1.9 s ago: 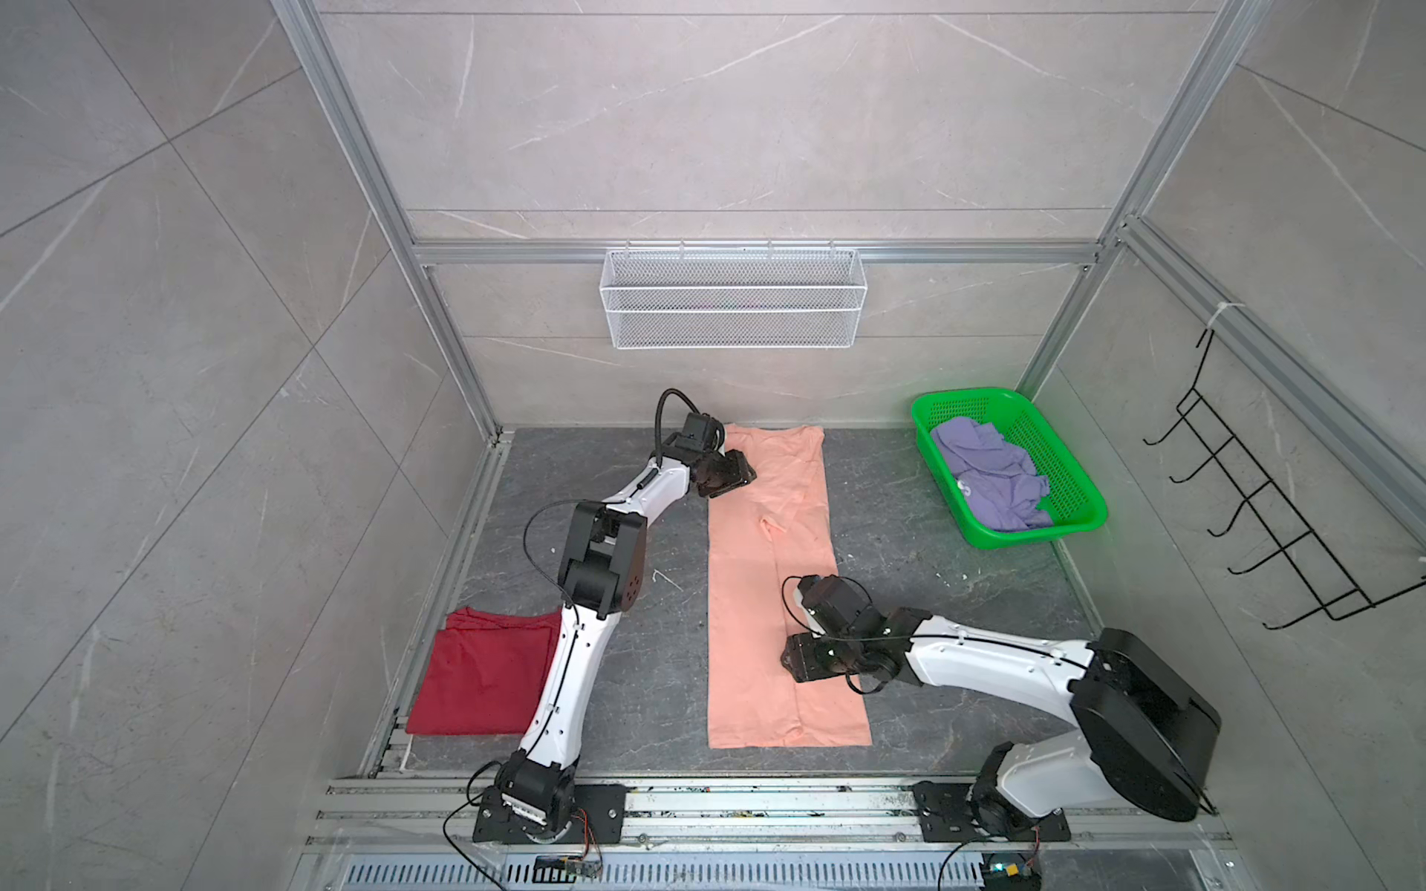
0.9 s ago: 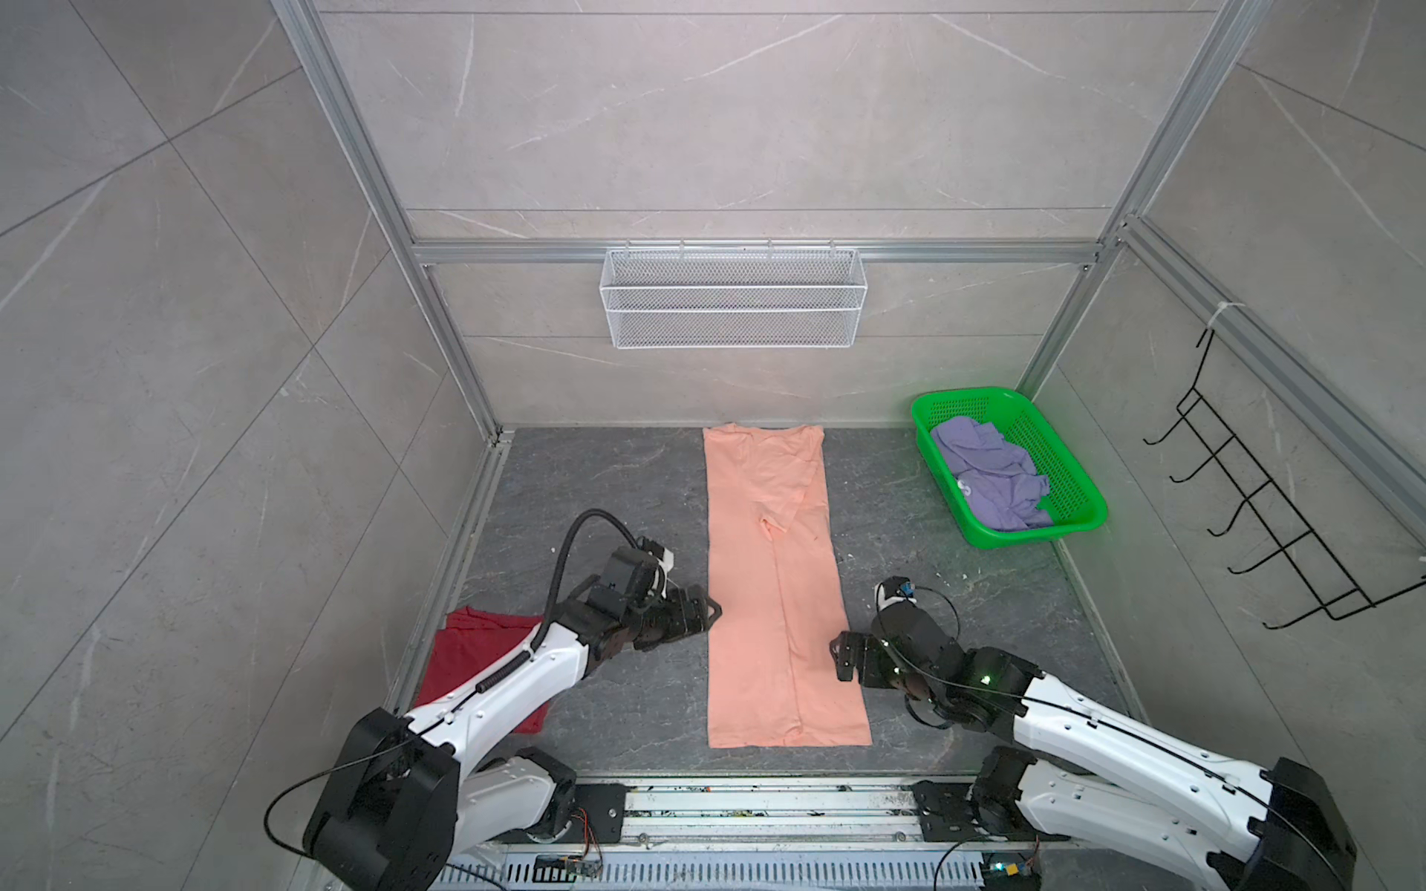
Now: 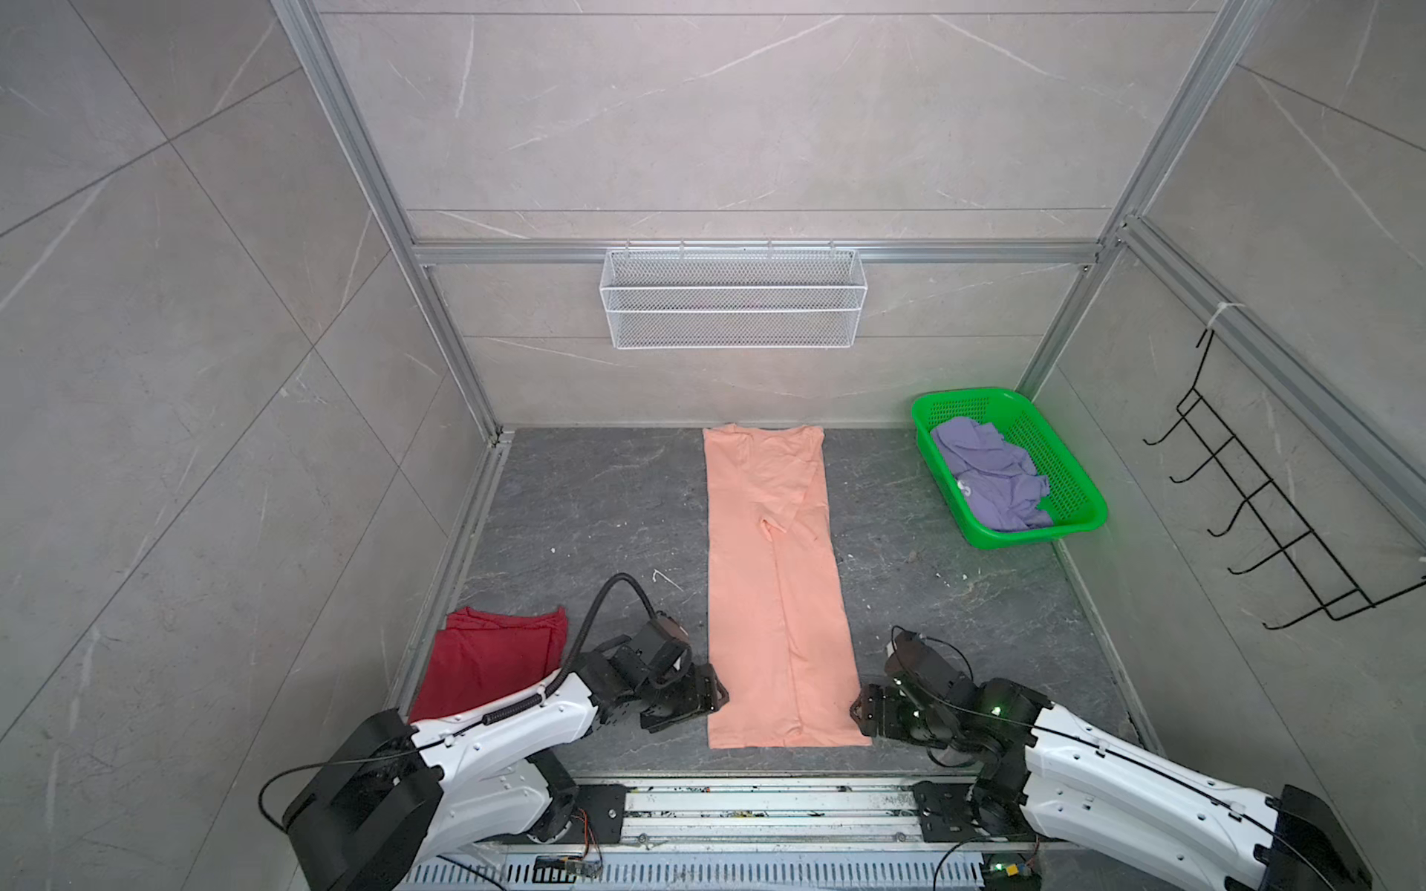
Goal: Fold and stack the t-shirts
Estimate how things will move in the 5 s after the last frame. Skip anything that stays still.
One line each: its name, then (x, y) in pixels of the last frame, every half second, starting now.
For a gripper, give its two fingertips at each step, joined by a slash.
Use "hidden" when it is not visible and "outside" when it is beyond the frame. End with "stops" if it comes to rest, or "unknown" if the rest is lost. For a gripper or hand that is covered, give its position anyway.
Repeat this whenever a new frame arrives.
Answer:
peach t-shirt: (778, 595) (778, 595) (777, 590) (772, 562) (769, 531) (769, 525) (769, 523) (769, 523) (769, 526) (766, 572) (764, 535)
left gripper: (722, 708)/(726, 693) (738, 728)/(744, 715) (729, 726)/(731, 721) (721, 660)/(724, 655) (720, 549)/(722, 545) (722, 528)/(724, 523) (702, 545)/(710, 533) (710, 593)/(719, 580) (717, 608)/(720, 604) (729, 668)/(731, 664) (734, 548)/(737, 544)
right gripper: (860, 731)/(851, 711) (847, 731)/(833, 713) (846, 722)/(842, 715) (827, 653)/(824, 646) (804, 551)/(802, 546) (812, 535)/(809, 531) (836, 556)/(829, 542) (835, 604)/(823, 589) (827, 606)/(824, 601) (831, 653)/(829, 648) (808, 566)/(805, 562)

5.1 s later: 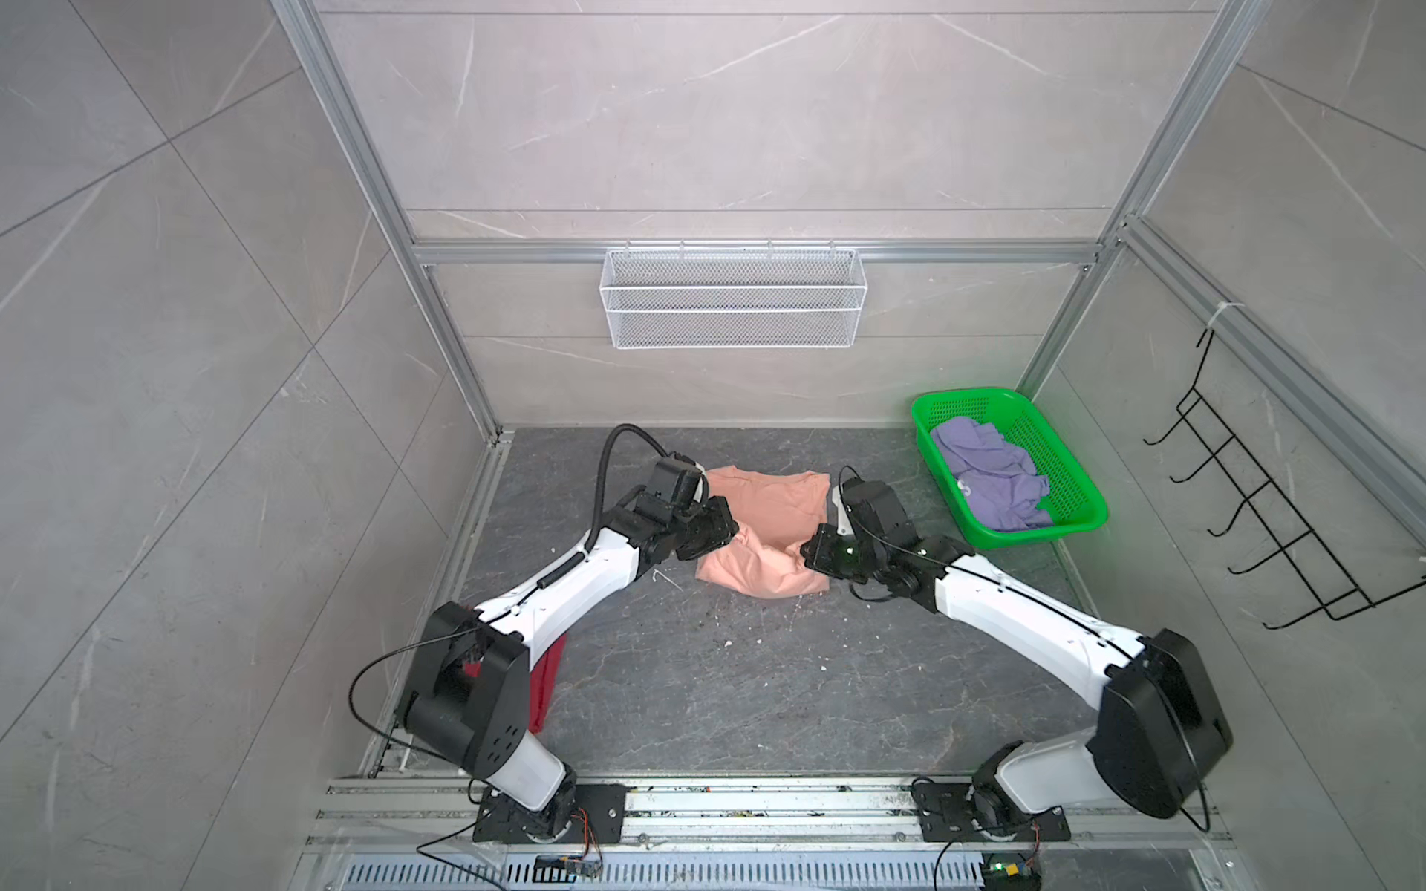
peach t-shirt: (764, 530) (760, 521) (762, 517) (760, 516) (755, 515) (745, 517) (717, 526) (653, 556) (573, 587) (533, 607) (520, 619)
left gripper: (735, 532)/(738, 528) (726, 472)/(729, 468) (700, 468)/(711, 452) (685, 487)/(699, 471) (687, 520)/(711, 501) (689, 530)/(713, 516) (670, 530)/(680, 523) (636, 553)/(641, 548) (592, 579)/(598, 577) (567, 593)/(574, 591) (555, 598)/(562, 596)
right gripper: (804, 555)/(802, 550) (804, 492)/(802, 488) (829, 483)/(820, 466) (795, 500)/(789, 485) (765, 517)/(762, 503) (755, 518)/(751, 504) (773, 492)/(765, 473) (790, 492)/(779, 470) (802, 503)/(791, 484) stops

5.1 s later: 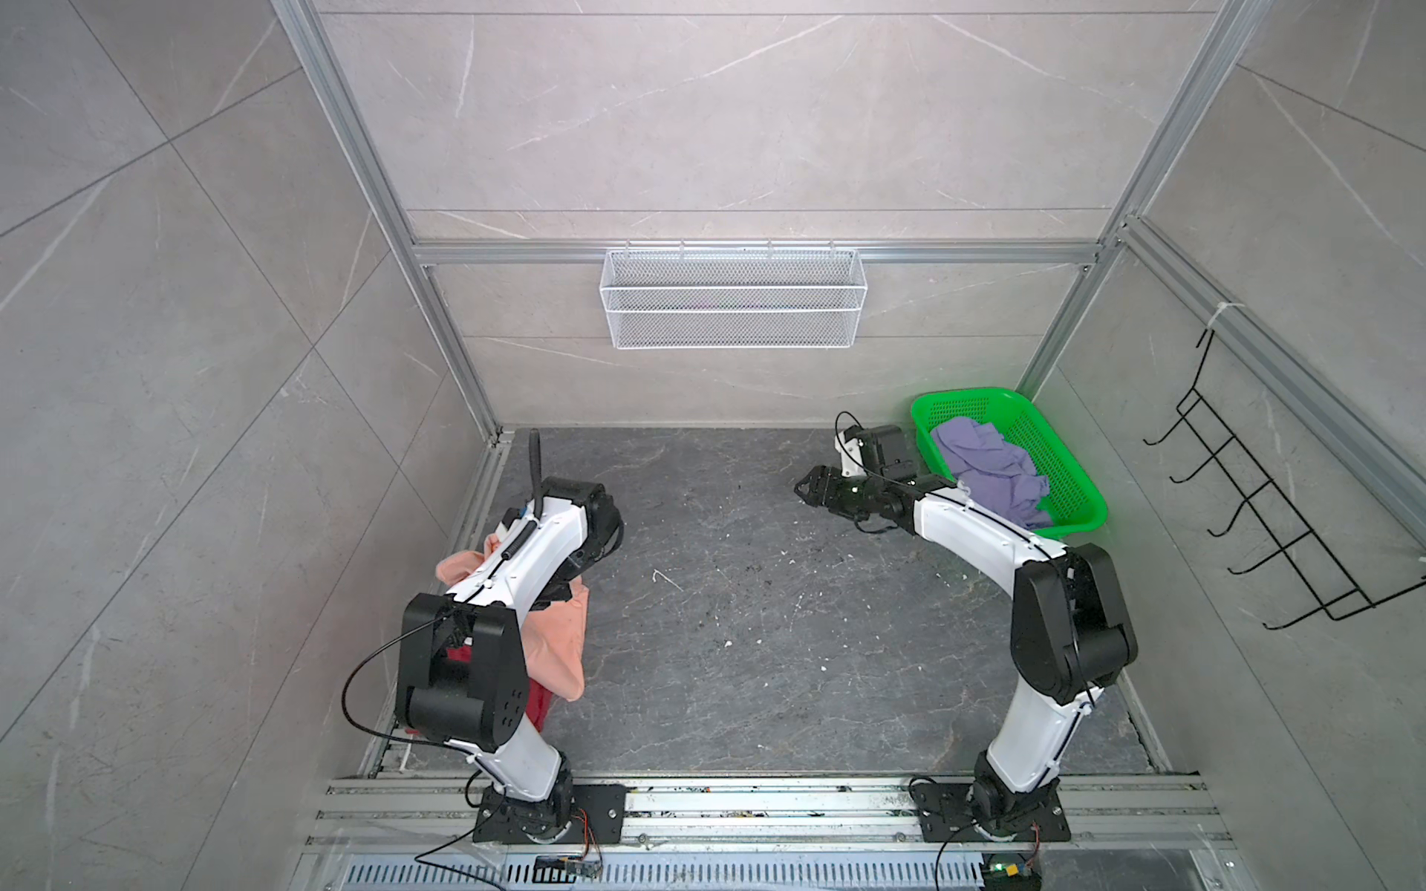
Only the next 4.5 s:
left gripper: (553, 599)/(559, 597) (521, 584)/(535, 579) (610, 572)/(610, 552) (619, 555)/(613, 526) (605, 593)/(601, 564) stops
right gripper: (807, 503)/(793, 488) (809, 506)/(798, 490) (816, 512)/(807, 497) (882, 554)/(886, 527) (923, 587)/(929, 561) (911, 586)/(916, 560) (898, 588)/(902, 561) stops

